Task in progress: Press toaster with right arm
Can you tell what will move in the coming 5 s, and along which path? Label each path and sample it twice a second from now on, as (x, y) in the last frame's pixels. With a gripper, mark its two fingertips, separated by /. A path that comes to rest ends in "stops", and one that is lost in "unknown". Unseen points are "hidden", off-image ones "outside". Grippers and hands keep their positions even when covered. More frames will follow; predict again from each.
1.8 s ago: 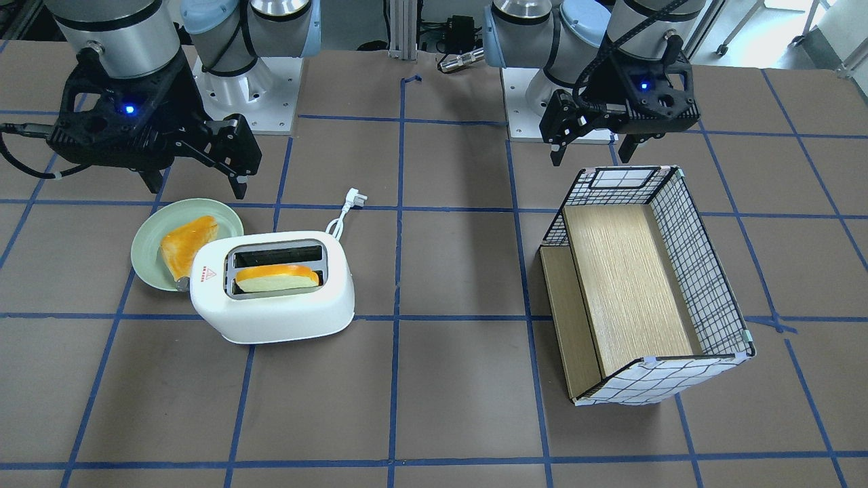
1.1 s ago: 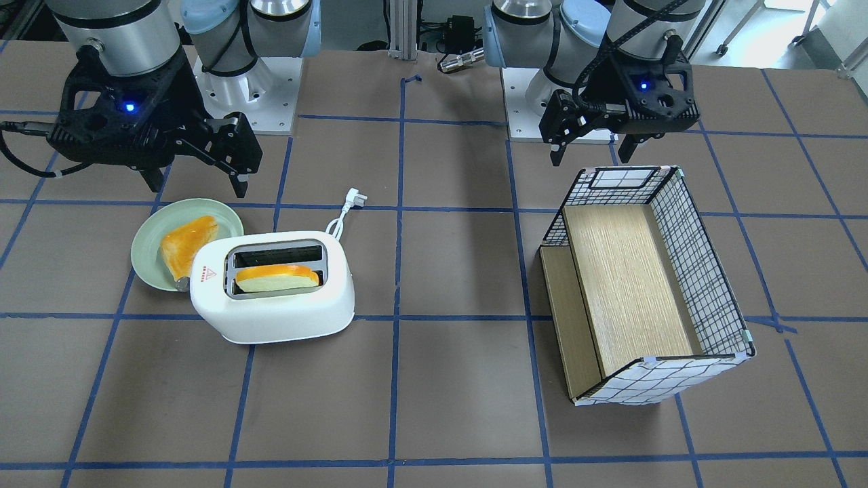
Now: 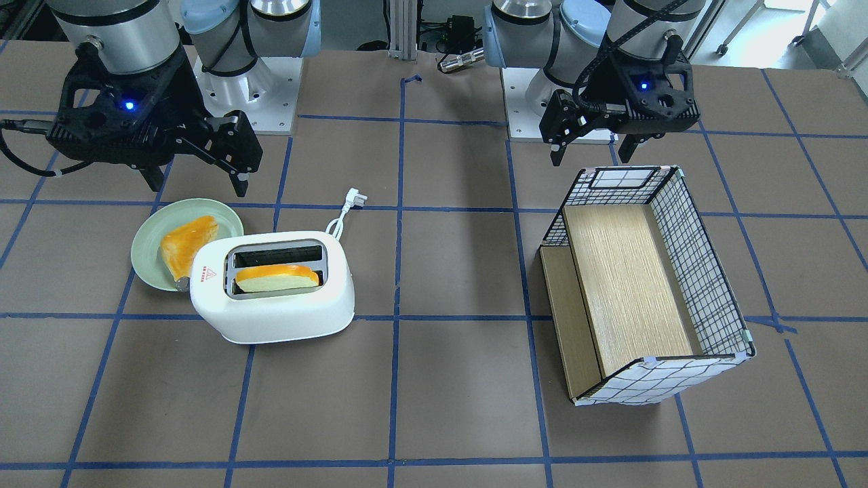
robot's right gripper: (240, 191)/(163, 186) (239, 193)/(164, 188) (213, 195)/(200, 194) (205, 194)/(205, 194) (177, 205)/(177, 205) (109, 230)/(109, 230) (118, 266)/(118, 266) (155, 286)/(155, 286) (172, 287)/(172, 287) (177, 288)/(177, 288) (182, 289)/(182, 289)

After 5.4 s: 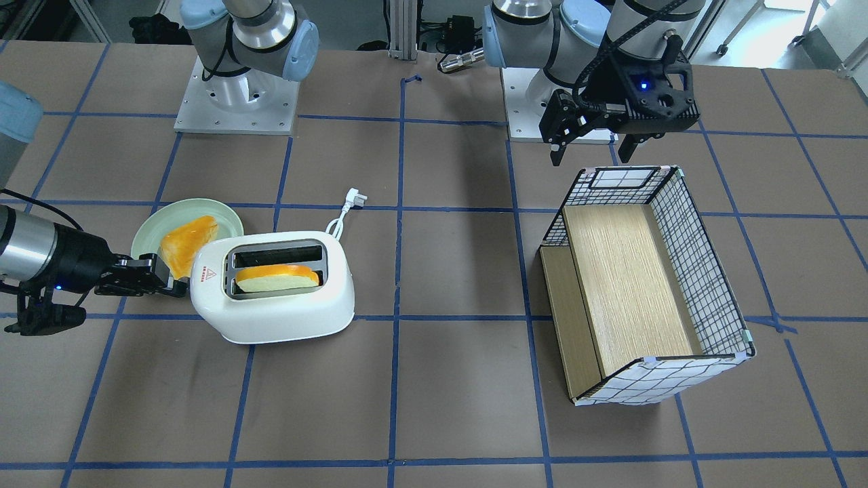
robot's right gripper: (185, 291)/(185, 291) (187, 293)/(187, 293) (189, 296)/(189, 296) (193, 296)/(193, 296) (196, 298)/(196, 298) (199, 299)/(199, 299) (199, 299)/(199, 299) (190, 300)/(190, 300) (175, 292)/(175, 292) (155, 280)/(155, 280) (112, 253)/(112, 253)

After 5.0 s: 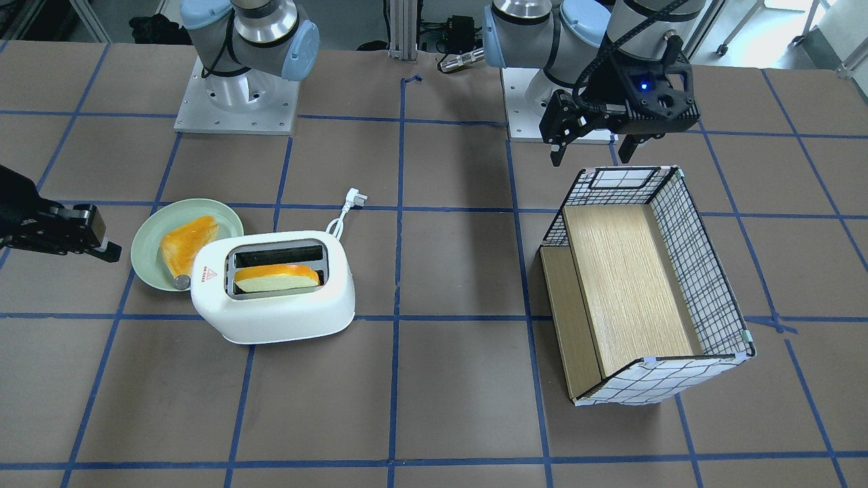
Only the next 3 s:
robot's right gripper: (118, 256)/(118, 256) (81, 215)/(80, 215) (132, 193)/(132, 193) (162, 189)/(161, 189) (173, 195)/(143, 192) (189, 194)/(115, 187) (175, 212)/(97, 205)

